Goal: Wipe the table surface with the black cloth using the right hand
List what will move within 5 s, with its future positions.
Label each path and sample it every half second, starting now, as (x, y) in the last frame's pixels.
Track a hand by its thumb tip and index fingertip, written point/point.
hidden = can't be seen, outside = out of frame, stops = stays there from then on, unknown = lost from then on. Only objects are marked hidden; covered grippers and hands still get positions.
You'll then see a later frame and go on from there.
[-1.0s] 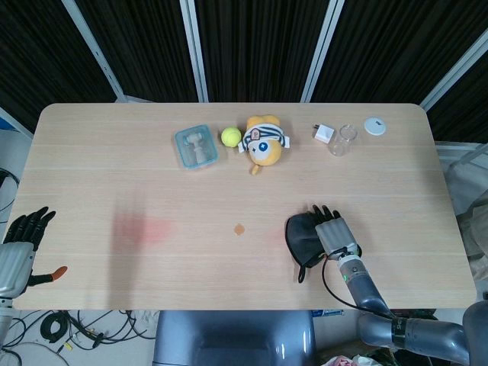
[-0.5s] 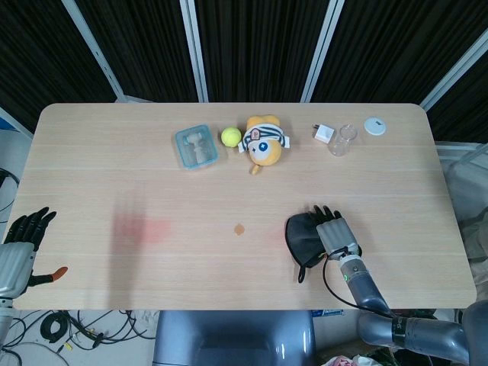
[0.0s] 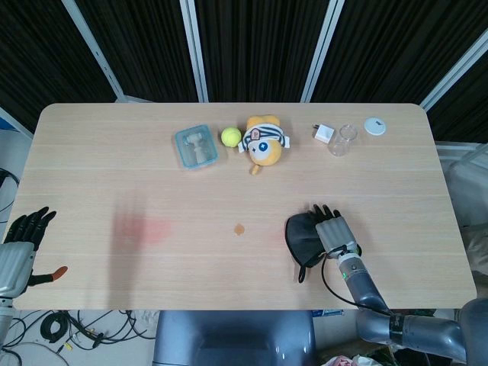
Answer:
black and green cloth: (314, 240) (310, 238) (296, 235) (262, 235) (221, 236) (209, 237) (224, 233) (249, 222) (269, 219) (242, 237) (222, 253)
right robot hand: (313, 230)/(309, 211) (312, 228)/(310, 217) (300, 227)/(297, 217) (266, 226)/(263, 216) (224, 227)/(221, 217) (213, 229)/(209, 218) (227, 226)/(224, 217) (252, 215)/(250, 207) (271, 213)/(270, 204) (244, 230)/(241, 222) (224, 244)/(221, 236)

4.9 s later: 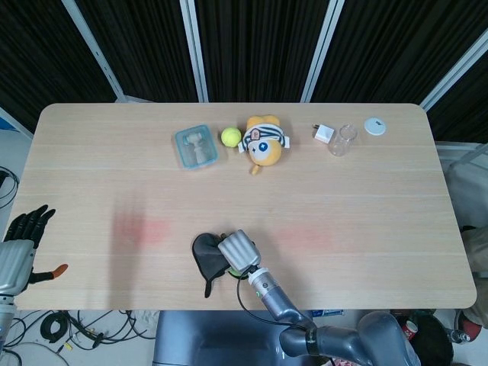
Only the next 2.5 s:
black and green cloth: (217, 257) (241, 235) (288, 209) (319, 197) (335, 204) (340, 216)
right robot hand: (220, 249)/(216, 240) (243, 228)/(242, 220) (288, 204)/(289, 195) (322, 194)/(323, 184) (345, 202)/(345, 184) (366, 219)/(362, 175)

